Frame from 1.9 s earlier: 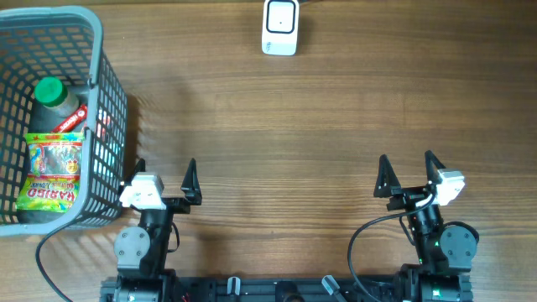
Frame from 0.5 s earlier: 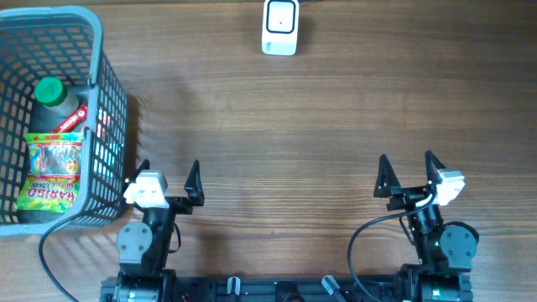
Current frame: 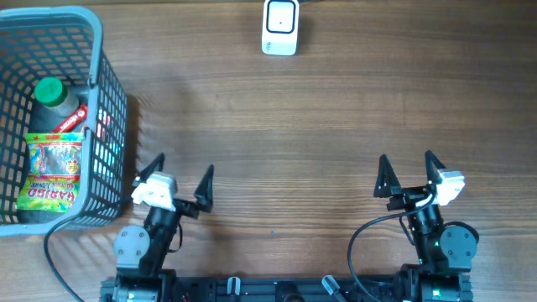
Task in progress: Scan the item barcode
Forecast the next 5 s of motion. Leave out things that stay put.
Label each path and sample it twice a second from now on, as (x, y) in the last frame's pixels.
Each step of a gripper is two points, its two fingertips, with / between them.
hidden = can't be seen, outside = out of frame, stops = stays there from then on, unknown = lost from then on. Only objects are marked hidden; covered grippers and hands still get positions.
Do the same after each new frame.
green Haribo candy bag: (50, 171) (50, 171) (51, 171) (53, 170) (54, 169) (177, 93) (271, 103) (279, 125) (284, 137) stops
light blue packet: hidden hidden hidden hidden (91, 151) (84, 152) (81, 152) (81, 152) (79, 140) (76, 109) (73, 79)
robot's left gripper: (165, 155)/(209, 165) (138, 123)/(195, 148) outside/(61, 43) (17, 157)/(33, 112) (69, 174)/(74, 159) outside (284, 123)/(285, 123) (254, 67)/(306, 81) outside/(12, 91) (86, 174)/(98, 136) (66, 137)/(67, 133)

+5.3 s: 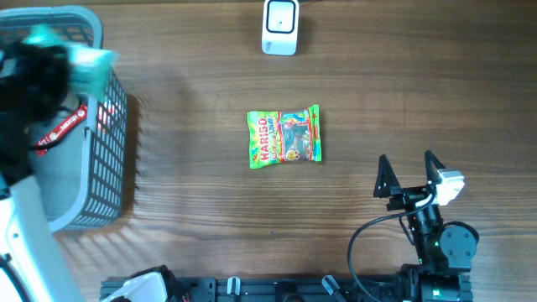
light blue packet: (71, 60) (232, 135) (227, 150) (227, 150) (227, 150) (227, 150) (227, 150) (227, 150) (227, 150) hidden (222, 152)
small red and white packet: (104, 117) (104, 117) (104, 117) (104, 117) (104, 117) (104, 117) (101, 119) (104, 124) (237, 91) hidden (250, 162)
robot's left gripper: (61, 61)/(62, 56) (229, 135)/(235, 132) (121, 17)/outside (62, 130)/(79, 91) (100, 118)/(100, 118) (65, 134)/(70, 123) (100, 148)/(117, 114) (85, 134)/(85, 134) (221, 100)/(221, 100) (241, 162)/(265, 156) (35, 74)/(82, 32)

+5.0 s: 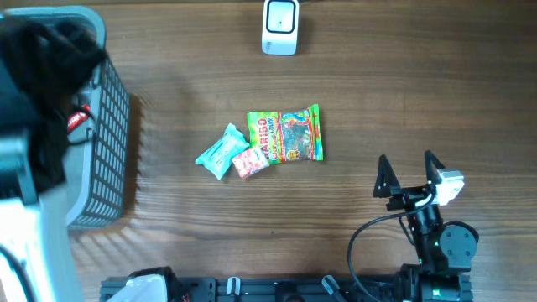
jar with green lid: hidden (55, 95) hidden (51, 79) (114, 58) (198, 68) (269, 108) (340, 148) stops
robot's left gripper: (35, 74)/(82, 32) (8, 80)/(50, 55) (31, 93)/(72, 79) (50, 93)/(72, 84) (7, 32)/(35, 18) (264, 87)/(287, 91) (338, 135)/(361, 148) (294, 80)/(336, 94) (52, 67)/(102, 42) (49, 131)/(69, 90) (34, 142)/(34, 99)

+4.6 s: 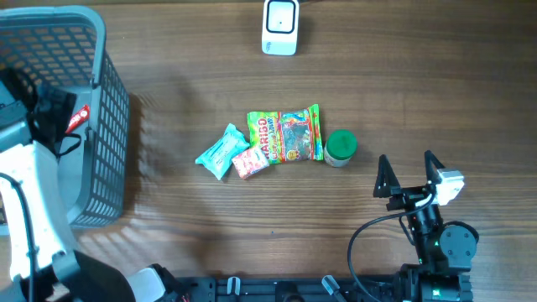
red stick sachet: (62, 129) (62, 129) (65, 133) (80, 177) (82, 184) (81, 178) (86, 171) (89, 168) (89, 169) (82, 151) (71, 121)
robot's left gripper: (49, 145)/(63, 101) (37, 126)/(36, 100) (77, 121)/(77, 121) (90, 175)/(93, 143) (85, 189)/(89, 149) (70, 189)/(69, 173) (79, 177)/(79, 177) (44, 166)/(47, 132) (82, 187)/(100, 154) (61, 149)/(61, 149) (8, 133)/(24, 80)

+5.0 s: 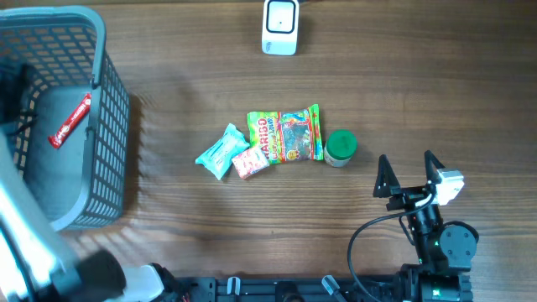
red stick sachet: (71, 121) (71, 121) (62, 125) (46, 104) (98, 108) (188, 142) (188, 142) (188, 142) (188, 142) hidden hidden
robot's left gripper: (8, 133)/(24, 80) (73, 136)/(66, 99) (87, 138)/(87, 138) (21, 105)/(21, 105) (161, 110)/(161, 110) (190, 156)/(190, 156) (250, 174)/(250, 174) (253, 172)/(253, 172) (253, 172)/(253, 172) (252, 157)/(252, 156) (292, 176)/(292, 176)

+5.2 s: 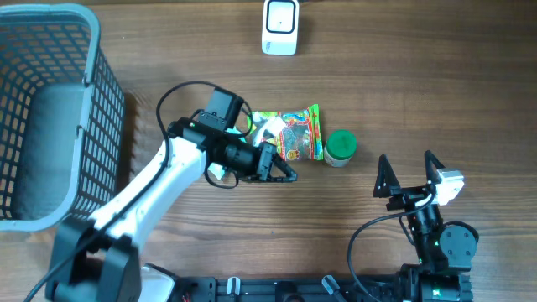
jar with green lid: (340, 148) (340, 148) (340, 148) (340, 148) (340, 148) (340, 148) (340, 147) (340, 139) (340, 108) (344, 105) (345, 104)
robot's left gripper: (295, 178)/(295, 178) (244, 71)/(244, 71) outside (12, 40)/(73, 28) outside/(39, 156) outside/(52, 177) stops
robot's right gripper: (383, 156)/(425, 151) (383, 156)/(425, 151) (397, 149)/(400, 156) (402, 124)/(433, 138) (367, 97)/(413, 105) (322, 127)/(363, 138) (318, 154)/(352, 165) (322, 139)/(349, 143) (322, 107)/(351, 117) (347, 88)/(365, 124) (335, 88)/(373, 80)

